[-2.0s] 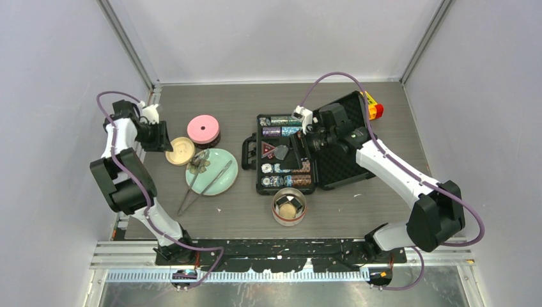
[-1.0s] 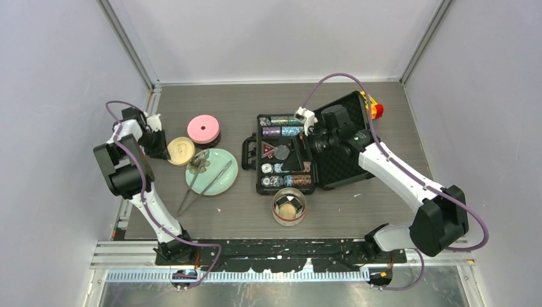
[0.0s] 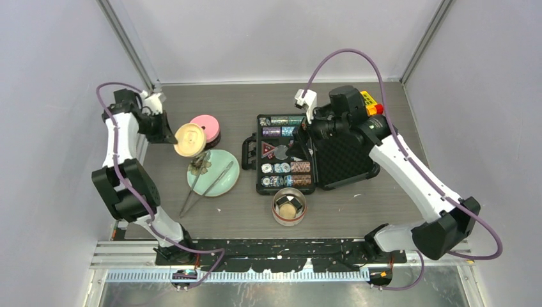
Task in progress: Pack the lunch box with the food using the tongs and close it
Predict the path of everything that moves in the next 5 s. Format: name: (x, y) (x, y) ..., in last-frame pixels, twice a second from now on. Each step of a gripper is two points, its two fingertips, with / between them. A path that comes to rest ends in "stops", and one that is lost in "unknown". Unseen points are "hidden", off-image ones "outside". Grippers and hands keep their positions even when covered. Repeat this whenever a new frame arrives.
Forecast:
cream round lid: (190, 140) (242, 165) (261, 189) (262, 192) (267, 171) (273, 144) (267, 132) (266, 129) (266, 131) (266, 132) (266, 135)
robot's left gripper: (177, 141)/(178, 141) (234, 159)/(234, 159) (258, 182)/(258, 182) (262, 186)/(262, 186) (263, 187)/(264, 188) (224, 125)/(237, 127) (247, 127)/(258, 134) (250, 129)/(262, 138) (254, 127)/(266, 135) (257, 130)/(262, 133) (258, 130)/(265, 135)
robot's right gripper: (286, 154)/(297, 134) (285, 166)/(289, 136) (282, 181)/(280, 153) (280, 189)/(276, 171) (278, 188)/(276, 182) (285, 155)/(288, 150) (276, 140)/(278, 140) (273, 137)/(275, 138) (272, 139)/(274, 140) stops

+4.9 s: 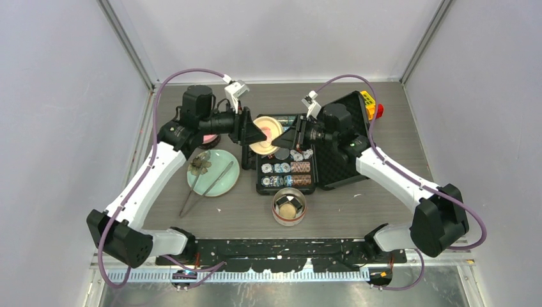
cream round lid: (266, 136) (265, 134) (265, 133) (266, 146) (276, 178) (288, 201) stops
robot's left gripper: (261, 131)/(266, 136) (255, 130)/(261, 135) (259, 133)/(262, 136) (257, 142)/(258, 143) (274, 182)/(275, 183) (286, 199)/(286, 200) (287, 204)/(287, 205) (287, 200)/(287, 201) stops
robot's right gripper: (273, 143)/(276, 144) (272, 142)/(275, 142) (271, 141)/(274, 142) (278, 140)/(287, 142) (330, 117)/(340, 121) (350, 116)/(357, 125) (349, 118)/(356, 126) stops

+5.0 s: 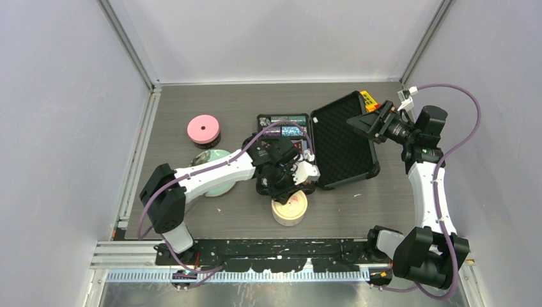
robot's left gripper: (284, 198)/(286, 203) (283, 191)/(285, 207) (288, 191)/(289, 214) (287, 192)/(287, 214) (287, 183)/(288, 198) (288, 186)/(289, 199) (289, 188)/(290, 198) (287, 185)/(288, 193) (289, 183)/(290, 189) (290, 188)/(291, 192) (292, 189)/(293, 195)

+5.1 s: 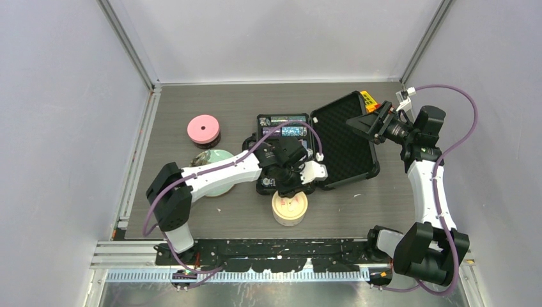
cream round lid: (289, 204) (287, 204) (285, 204) (270, 204) (227, 202) (193, 205) (171, 200) (166, 198) (163, 195) (161, 192) (157, 179)
round lunch box container: (289, 207) (287, 207) (286, 208) (271, 207) (229, 206) (195, 209) (173, 204) (168, 201) (166, 198) (163, 195) (160, 183)
metal tongs: (203, 181) (203, 181) (203, 181) (203, 181) (203, 181) (200, 177) (197, 174) (196, 172) (196, 171) stops
robot's left gripper: (291, 188)/(292, 196) (298, 179)/(301, 200) (314, 189)/(314, 213) (296, 192)/(295, 214) (245, 194)/(243, 217) (210, 193)/(212, 215) (183, 184)/(190, 206) (169, 166)/(179, 184) (146, 176)/(170, 189) (142, 211)/(167, 214) (139, 195)/(162, 196)
robot's right gripper: (348, 121)/(354, 129) (352, 119)/(358, 128) (380, 108)/(383, 119) stops

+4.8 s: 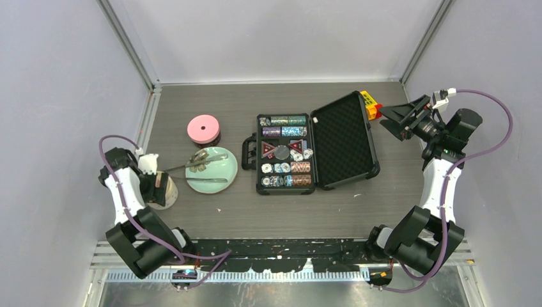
cream round lid: (159, 188) (153, 165) (157, 145) (157, 134) (162, 127) (166, 121) (168, 121) (173, 121) (173, 129) (173, 133) hidden
round lunch box container: (162, 192) (157, 168) (159, 149) (160, 138) (165, 132) (169, 127) (170, 127) (175, 127) (175, 134) stops
robot's left gripper: (141, 203)/(164, 204) (138, 178)/(158, 180) (141, 156)/(160, 161) (147, 136)/(166, 143) (149, 128)/(167, 136) (150, 110)/(168, 111) (153, 119)/(171, 117) (162, 117)/(178, 118) (161, 127)/(178, 131) (157, 125)/(178, 128) (171, 122)/(196, 127)
robot's right gripper: (380, 109)/(381, 120) (380, 109)/(381, 120) (380, 109)/(381, 120) (380, 110)/(381, 121) (380, 110)/(381, 121) (380, 110)/(382, 121) (380, 110)/(382, 121) (380, 110)/(382, 121) (380, 110)/(382, 121) (375, 113)/(379, 123) (339, 130)/(355, 131)

